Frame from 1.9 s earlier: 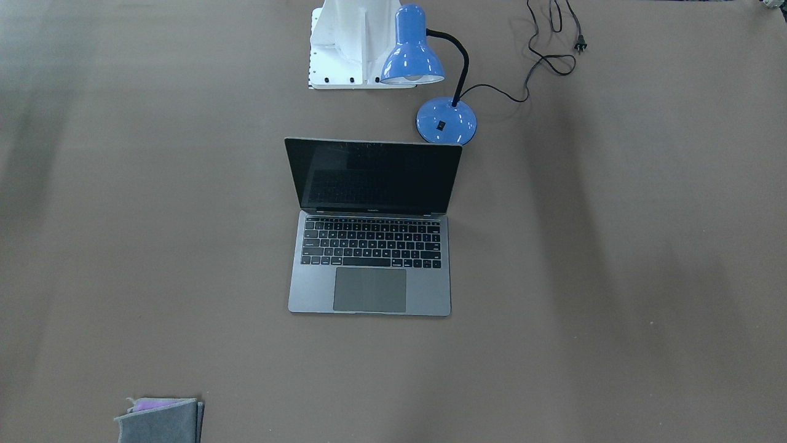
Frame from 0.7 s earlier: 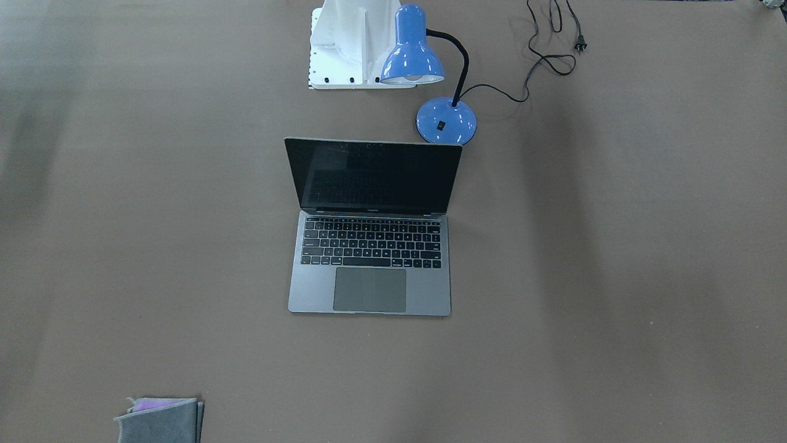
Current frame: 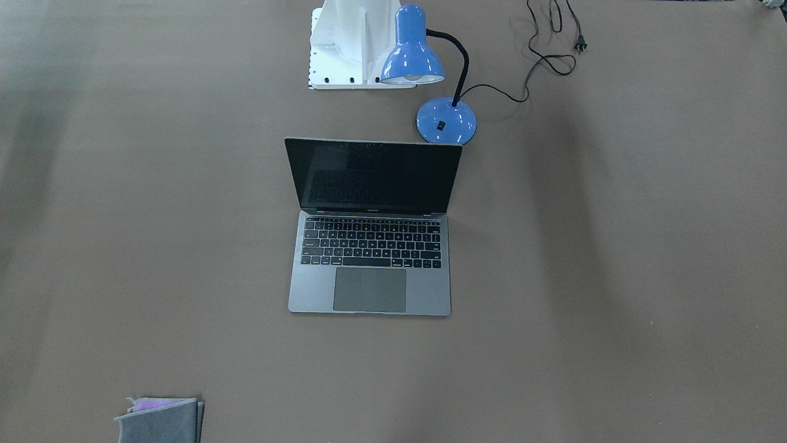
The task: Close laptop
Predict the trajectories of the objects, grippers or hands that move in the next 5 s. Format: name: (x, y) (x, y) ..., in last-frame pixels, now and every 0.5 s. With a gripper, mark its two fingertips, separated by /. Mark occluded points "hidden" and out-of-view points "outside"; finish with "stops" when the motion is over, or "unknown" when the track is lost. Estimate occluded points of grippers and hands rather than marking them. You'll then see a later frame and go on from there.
silver laptop: (371, 228) (371, 228) (371, 228) (371, 228) (371, 228) (371, 228) (371, 230) (371, 231) (371, 238) (371, 249) (371, 254)
robot's left gripper: outside outside (708, 207)/(669, 178) (582, 192)/(553, 164) (507, 164)/(499, 155) (458, 143)/(458, 143) (438, 139)/(438, 139) (439, 146)/(439, 146) (446, 167)/(446, 167) (445, 196)/(445, 196) (444, 231)/(444, 231)
robot's right gripper: outside outside (73, 156)/(34, 174) (158, 128)/(129, 143) (203, 124)/(202, 126) (260, 122)/(260, 122) (293, 124)/(293, 124) (296, 141)/(296, 141) (296, 161)/(296, 161) (290, 187)/(290, 187) (286, 237)/(286, 237)

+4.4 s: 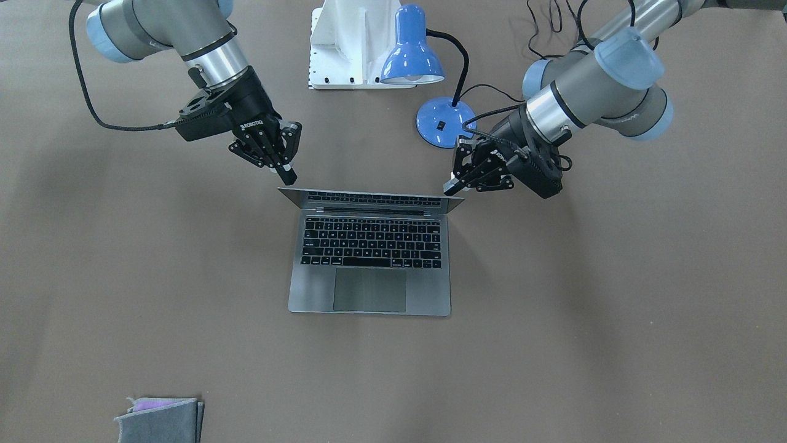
robot's left gripper: (446, 192)/(446, 192) (444, 226)/(444, 226) (443, 263)/(443, 263) (438, 278)/(438, 278) (442, 240)/(442, 240) (527, 212)/(505, 205) (690, 211)/(633, 193) outside/(766, 183) outside outside outside
robot's right gripper: (292, 183)/(292, 183) (285, 231)/(285, 231) (290, 264)/(290, 264) (292, 274)/(292, 274) (267, 258)/(267, 258) (190, 227)/(162, 225) (63, 195)/(0, 197) outside outside stops

